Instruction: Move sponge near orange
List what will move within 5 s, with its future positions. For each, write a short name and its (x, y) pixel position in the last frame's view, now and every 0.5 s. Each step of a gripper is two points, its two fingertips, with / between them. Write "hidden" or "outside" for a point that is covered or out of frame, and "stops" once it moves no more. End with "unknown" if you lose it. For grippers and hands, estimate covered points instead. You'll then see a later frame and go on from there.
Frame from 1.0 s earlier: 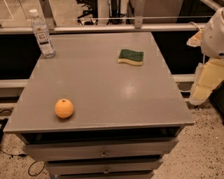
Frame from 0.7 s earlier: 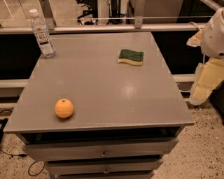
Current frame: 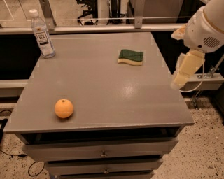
green and yellow sponge: (131, 57) (131, 57) (131, 57) (131, 57) (131, 57) (130, 56) (127, 52) (124, 48) (123, 47) (112, 61) (99, 80)
robot gripper: (175, 87)/(173, 36) (153, 80)/(157, 37) (137, 69)/(147, 34) (128, 64)/(142, 36) (126, 64)/(139, 41) (124, 63)/(137, 43) (122, 58)/(132, 41) (121, 53)/(127, 40) (120, 51)/(125, 39) (110, 66)/(114, 52) (97, 86)/(99, 70)

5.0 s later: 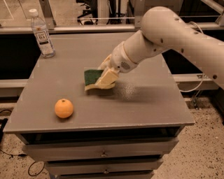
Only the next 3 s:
green and yellow sponge: (99, 80) (94, 91) (92, 93) (91, 94) (91, 93) (93, 95) (93, 95)
robot gripper: (97, 86)/(99, 70) (93, 97)/(93, 79) (91, 100)/(90, 81) (90, 101)/(89, 81) (90, 100)/(90, 80) (94, 106)/(93, 71) (100, 106)/(100, 59)

